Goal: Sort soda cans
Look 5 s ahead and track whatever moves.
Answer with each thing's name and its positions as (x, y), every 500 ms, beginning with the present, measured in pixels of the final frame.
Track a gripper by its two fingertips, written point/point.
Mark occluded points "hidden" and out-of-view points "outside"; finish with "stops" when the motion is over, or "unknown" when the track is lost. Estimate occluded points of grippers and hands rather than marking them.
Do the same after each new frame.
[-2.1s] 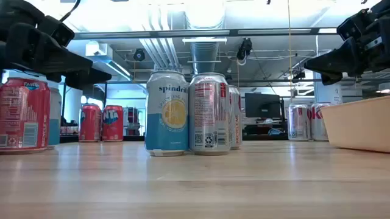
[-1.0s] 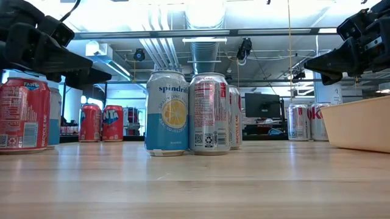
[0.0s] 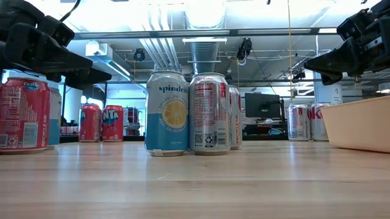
left gripper: (112, 77)/(93, 63) (107, 40)/(79, 28) (112, 9)/(81, 0) (135, 6)/(130, 5) (97, 26)/(119, 20) (55, 10)/(82, 10) (29, 7)/(60, 4) (40, 41)/(69, 28) (33, 71)/(64, 71) (33, 86)/(46, 89) (27, 97)/(31, 99)
right gripper: (304, 66)/(307, 63) (304, 66)/(307, 63) (304, 66)/(307, 63) (304, 66)/(307, 63) (304, 65)/(306, 63) (303, 64)/(305, 62) (302, 63)/(304, 61) (303, 61)/(304, 58) (301, 61)/(304, 56) (297, 71)/(302, 68) (293, 78)/(301, 80)

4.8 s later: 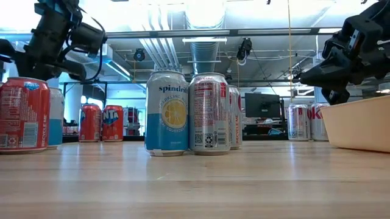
left gripper: (29, 96)/(34, 99) (23, 98)/(28, 101) (21, 95)/(26, 98) (30, 96)/(35, 98) (45, 96)/(50, 97) (62, 94)/(66, 95) (74, 68)/(80, 63) (78, 16)/(88, 2) outside outside (0, 79)/(0, 76)
right gripper: (293, 78)/(300, 80) (293, 78)/(301, 81) (293, 78)/(302, 81) (293, 78)/(302, 81) (293, 78)/(302, 81) (293, 78)/(302, 81) (295, 84)/(300, 81) (297, 91)/(297, 76) (292, 71)/(295, 54) (288, 50)/(292, 33) (288, 43)/(295, 25)

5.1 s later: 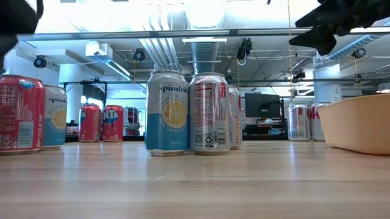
blue-gray plastic bin: hidden hidden hidden hidden hidden (29, 9) (94, 20) (119, 74) (131, 108) (132, 119) (136, 126)
left gripper: (0, 79)/(0, 76) outside outside outside outside outside (129, 0)/(133, 1) (145, 61)/(148, 63) (160, 96)/(163, 98) (164, 111)/(168, 112) (165, 118)/(172, 119)
right gripper: (289, 42)/(296, 24) (289, 42)/(295, 24) (289, 42)/(294, 24) (289, 44)/(295, 25) (287, 24)/(293, 5) (279, 11)/(286, 0) (258, 12)/(263, 0) (255, 21)/(258, 0) (249, 34)/(250, 12) (244, 39)/(243, 16) (246, 43)/(246, 19)

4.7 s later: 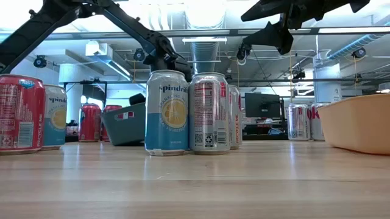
orange plastic bin: (368, 124) (368, 124) (368, 124) (368, 124) (366, 121) (351, 117) (289, 115) (227, 113) hidden hidden hidden
blue-gray plastic bin: (132, 123) (139, 127) stops
left gripper: (166, 117)/(169, 118) (164, 119)/(173, 119) (156, 94)/(166, 96) (143, 53)/(151, 57) (132, 62)/(137, 64) (125, 81)/(127, 81) (128, 89)/(131, 88) (132, 97)/(135, 96) (125, 75)/(128, 73) (126, 70)/(129, 68) (129, 83)/(132, 82)
right gripper: (242, 41)/(241, 18) (249, 44)/(250, 20) (295, 60)/(299, 48) (367, 86)/(375, 92) (372, 104)/(381, 112) (349, 117)/(357, 122) (279, 113)/(284, 118) (210, 109)/(212, 113) (204, 118)/(206, 120) (204, 101)/(212, 105) (209, 97)/(225, 102)

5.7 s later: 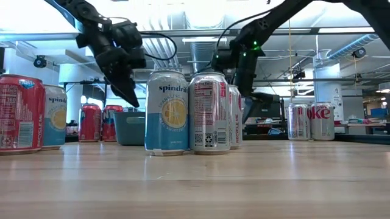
blue-gray plastic bin: (142, 128) (139, 127) (136, 126) (133, 125) (131, 126) stops
left gripper: (136, 108)/(139, 106) (131, 114)/(134, 112) (126, 120)/(129, 118) (121, 126)/(124, 124) (118, 127)/(121, 125) (117, 127)/(120, 125) (115, 127)/(120, 123) (132, 89)/(132, 81) (154, 43)/(147, 30) (168, 22)/(160, 5) (170, 19)/(160, 2)
right gripper: (218, 117)/(243, 123) (218, 120)/(237, 125) (219, 123)/(231, 126) (220, 126)/(225, 128) (219, 126)/(224, 128) (219, 126)/(224, 128) (215, 118)/(228, 122) (246, 79)/(266, 88) (286, 33)/(314, 46) outside outside

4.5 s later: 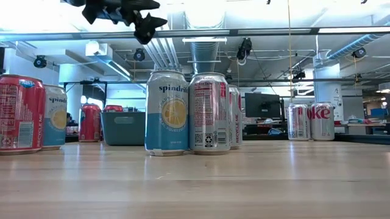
green plastic bin: hidden hidden hidden (385, 62) (378, 78) (381, 105) (387, 128) hidden hidden (389, 105) (361, 90)
left gripper: (168, 22)/(160, 5) (170, 19)/(160, 2) (165, 12)/(153, 0) (158, 14)/(149, 0) (154, 11)/(143, 0) (152, 10)/(139, 0) (151, 12)/(140, 0) (151, 15)/(141, 3) (150, 19)/(142, 5) (148, 22)/(141, 7) (146, 25)/(140, 11)
right gripper: outside outside outside (387, 66)/(388, 69) (374, 78)/(378, 82) (371, 99)/(377, 104) (381, 124)/(387, 128) outside outside (389, 125)/(389, 128) (329, 101)/(331, 103)

